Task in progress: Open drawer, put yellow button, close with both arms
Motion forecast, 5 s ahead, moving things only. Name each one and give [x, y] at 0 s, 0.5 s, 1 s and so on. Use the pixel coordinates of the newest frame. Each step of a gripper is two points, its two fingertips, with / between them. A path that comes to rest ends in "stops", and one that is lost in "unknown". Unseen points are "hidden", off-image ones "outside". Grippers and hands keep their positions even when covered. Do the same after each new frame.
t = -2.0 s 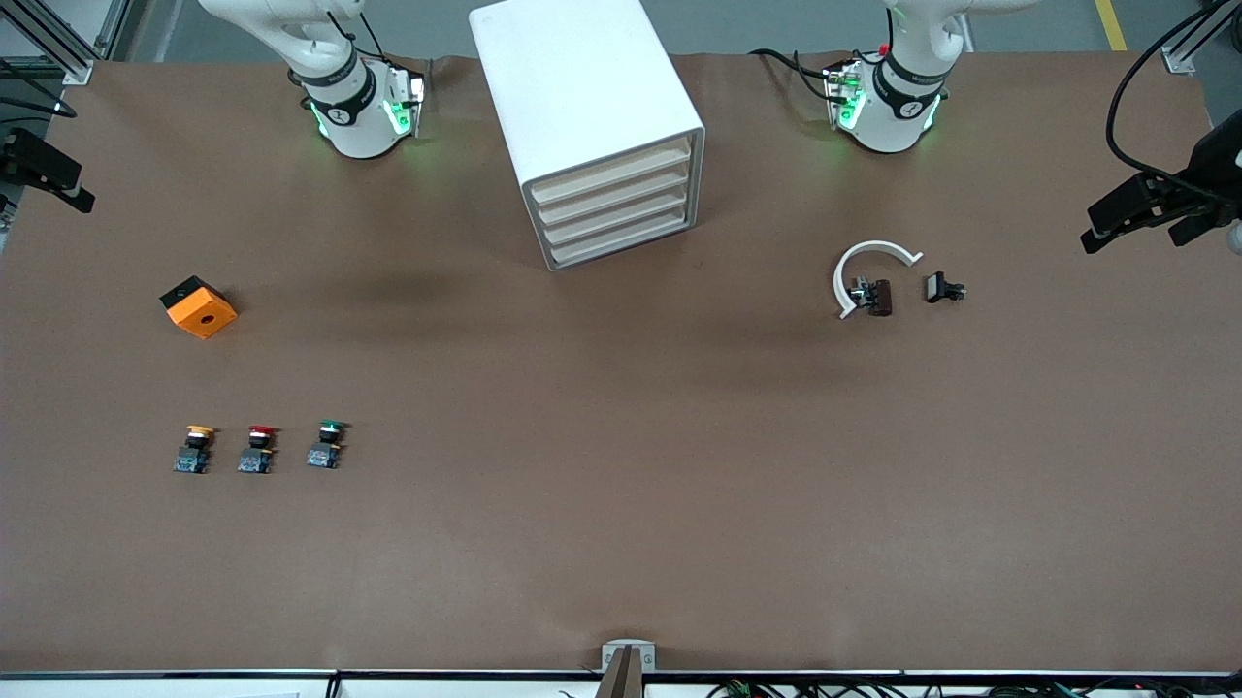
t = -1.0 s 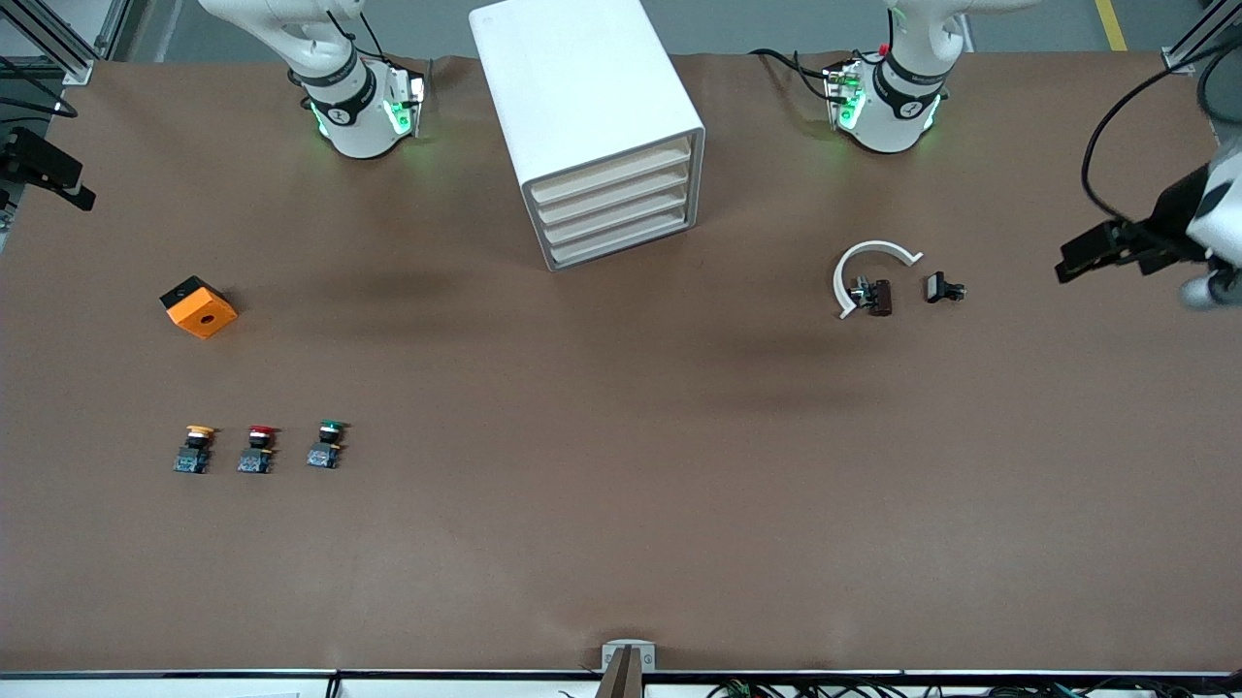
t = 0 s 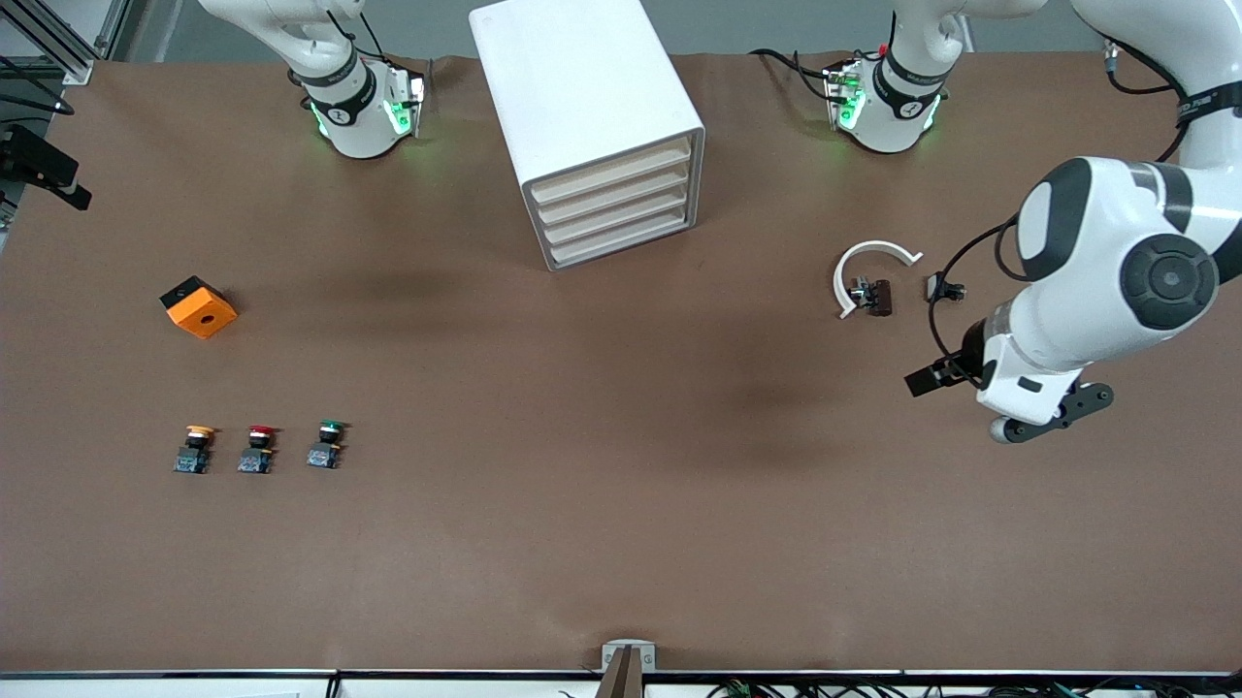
robot's left gripper: [917, 385]/[976, 361] [852, 380]/[900, 342] [785, 352]/[823, 306] [746, 332]/[770, 277] [712, 273]/[727, 224] [680, 207]/[691, 168] [670, 172]/[674, 159] [660, 177]/[663, 162] [653, 172]/[657, 156] [643, 154]/[646, 140] [645, 150]/[646, 146]
robot's right gripper: [3, 202]/[85, 203] outside/[80, 202] [18, 229]/[95, 232] [38, 331]/[111, 337] [99, 424]/[158, 433] [145, 450]/[196, 459] [160, 450]/[210, 458] [159, 447]/[209, 454] [168, 448]/[216, 456] [169, 452]/[216, 460] [177, 464]/[198, 468]

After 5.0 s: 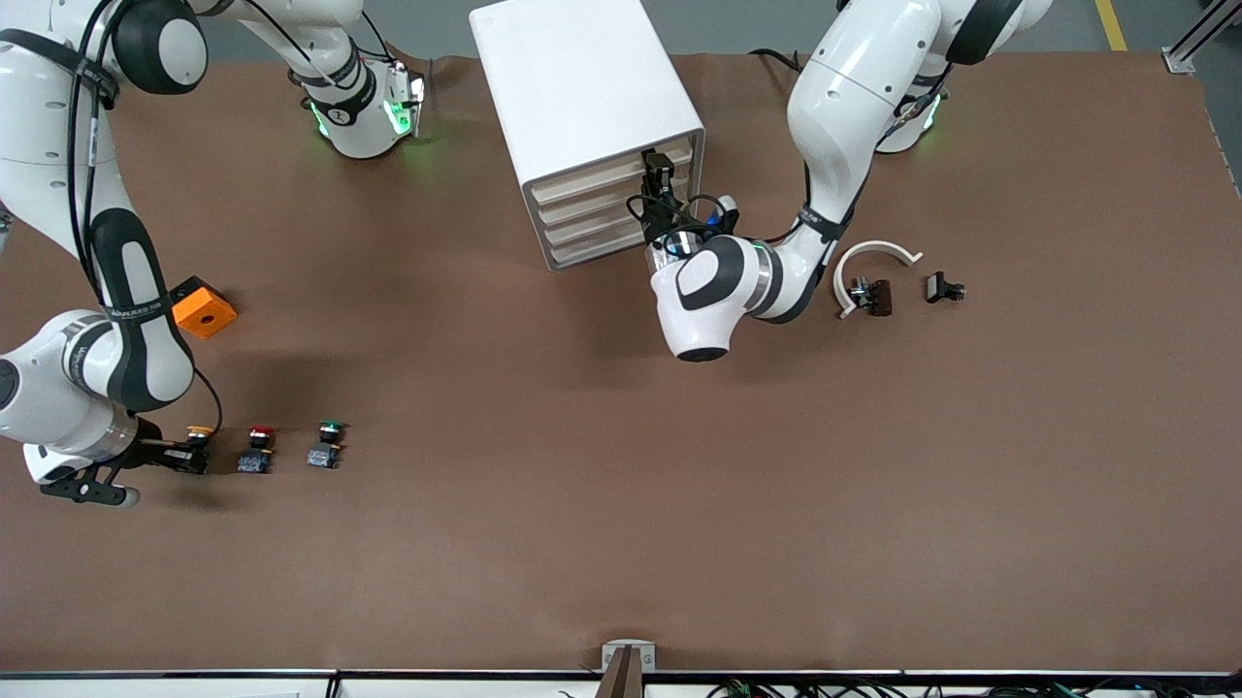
yellow push button: [194, 450] [194, 450] [213, 429] [239, 401] [352, 309] [499, 214] [582, 185] [621, 199] [633, 207] stops
white cabinet drawer: [594, 120] [604, 146] [615, 170] [624, 193] [629, 207] stops
robot's left gripper: [645, 151]/[646, 147] [659, 175]/[660, 170] [675, 201]/[677, 195] [686, 220]/[687, 213] [697, 232]/[699, 224] [699, 239]/[703, 223] [695, 268]/[711, 224] [714, 306]/[747, 254] [722, 356]/[760, 310] [725, 375]/[770, 338] [713, 376]/[763, 345]
robot's right gripper: [177, 464]/[198, 468] [177, 464]/[198, 468] [184, 464]/[205, 467] [208, 428]/[229, 436] [317, 314]/[339, 329] [485, 219]/[507, 235] [556, 189]/[575, 206] [598, 207]/[616, 223] [613, 206]/[630, 222] [608, 205]/[648, 240] [509, 232]/[564, 267]

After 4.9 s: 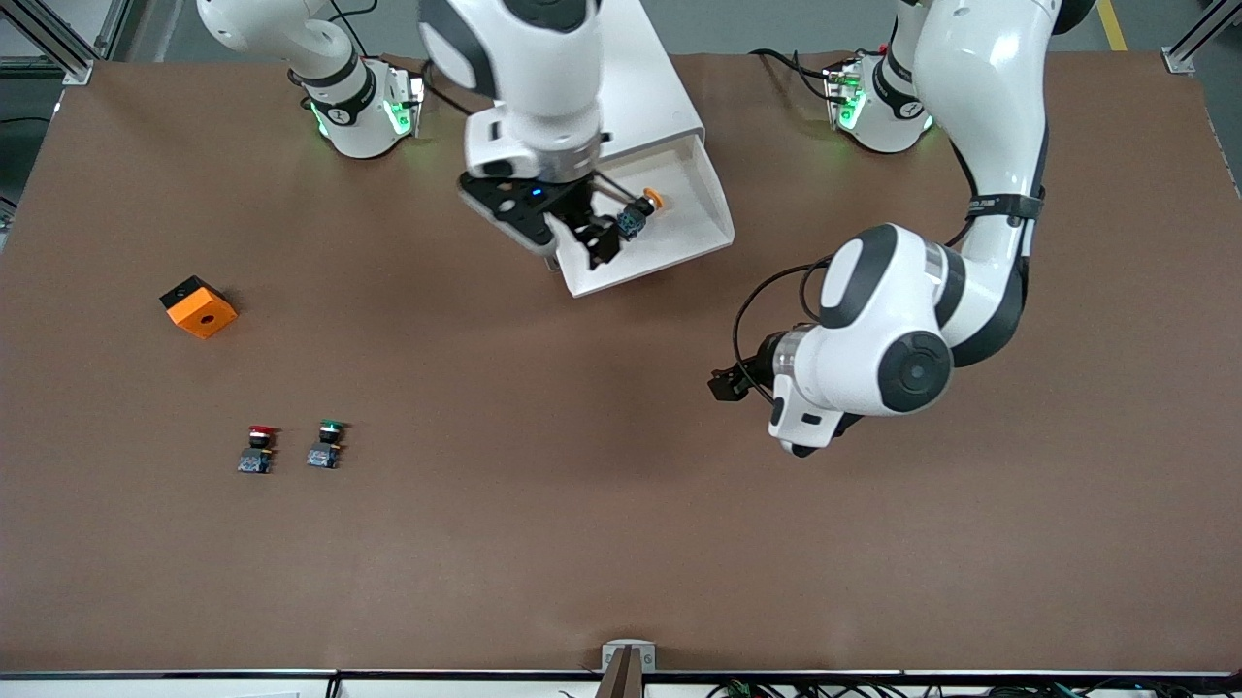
robot's left gripper: [717, 376]/[767, 344] [686, 374]/[741, 349] [656, 336]/[713, 316] [631, 305]/[688, 292] [625, 278]/[682, 268] [618, 270]/[675, 260] [640, 298]/[698, 285] [639, 319]/[697, 308] [627, 308]/[684, 299] [611, 294]/[667, 284] [603, 277]/[658, 263]
robot's right gripper: [541, 225]/[592, 262] [329, 265]/[399, 288] [97, 291]/[174, 291] [44, 285]/[120, 285] [37, 283]/[114, 284] [25, 258]/[104, 259] [10, 225]/[91, 226] [37, 197]/[113, 197] [30, 195]/[106, 195] stops

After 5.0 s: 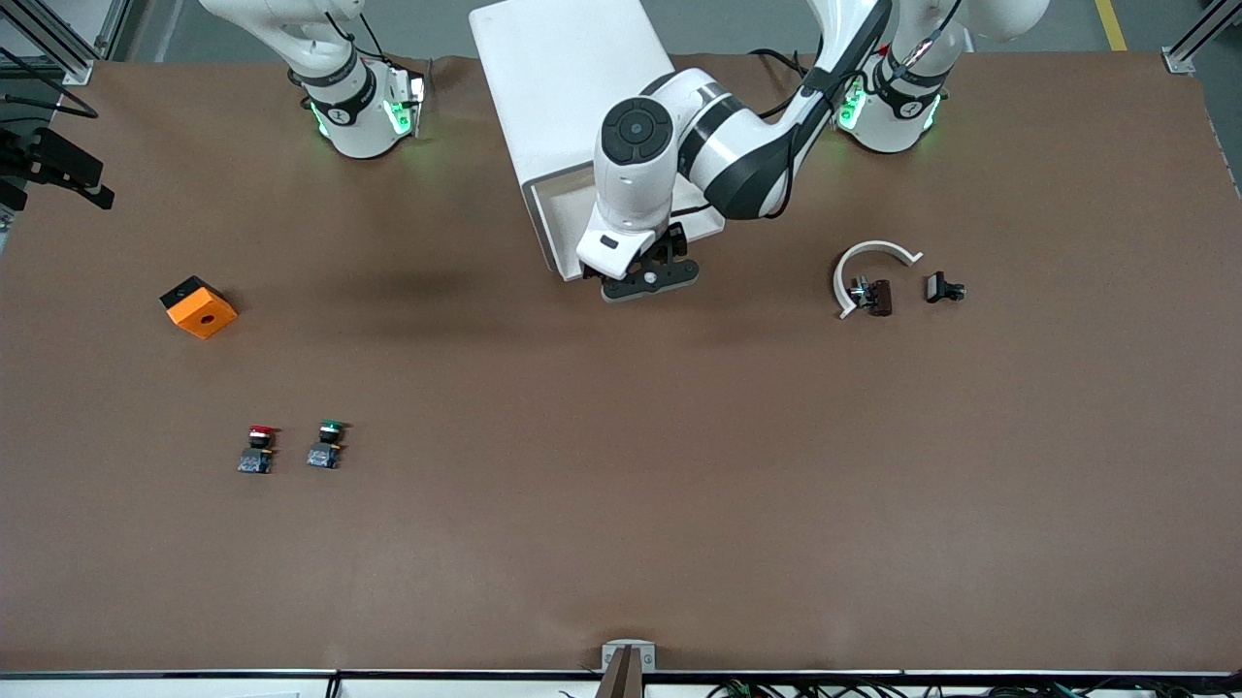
white cabinet drawer: [623, 196] [615, 182] [605, 153] [599, 135] [595, 123] stops
robot's left gripper: [604, 278]/[659, 264] [595, 266]/[649, 251] [587, 240]/[639, 223] [582, 220]/[632, 201] [574, 204]/[624, 184] [574, 203]/[624, 183] [611, 264]/[662, 243] [713, 329]/[773, 318] [830, 328]/[891, 320] [928, 306]/[989, 309] [1027, 277]/[1097, 280]

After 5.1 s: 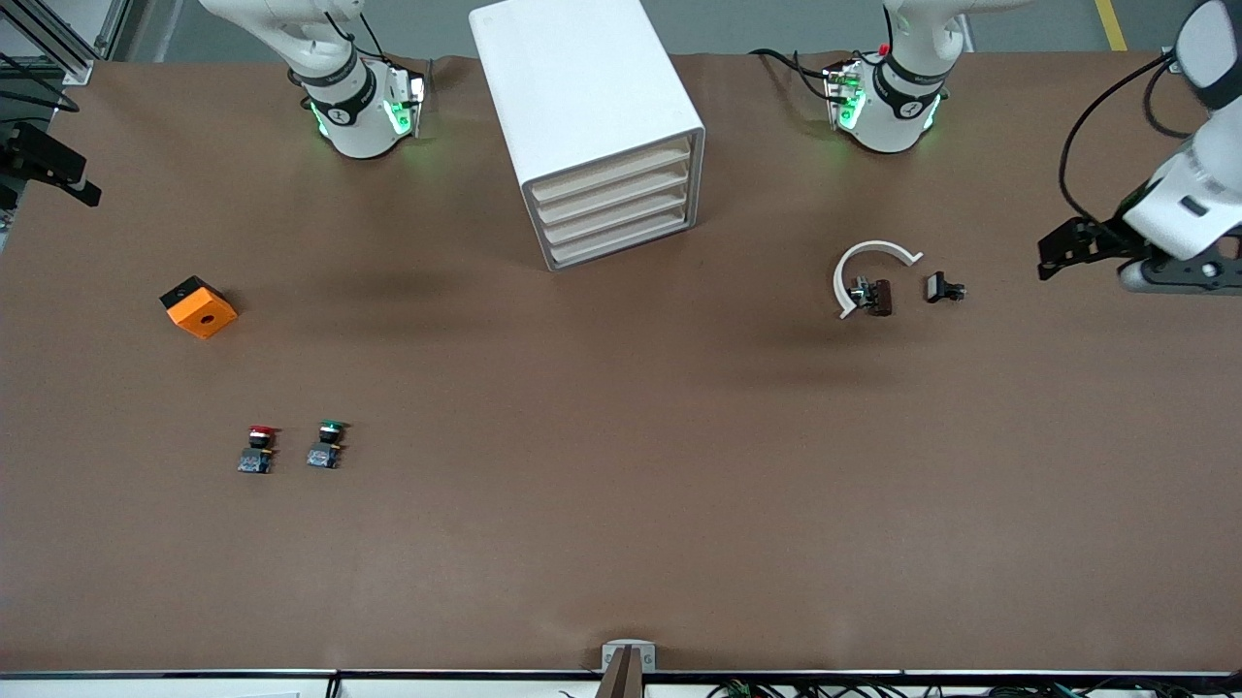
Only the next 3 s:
robot's left gripper: [1046, 275]/[1120, 277] [1098, 265]/[1185, 266] [1099, 255]/[1190, 256] [1089, 255]/[1178, 256] [1080, 253]/[1169, 254] stops

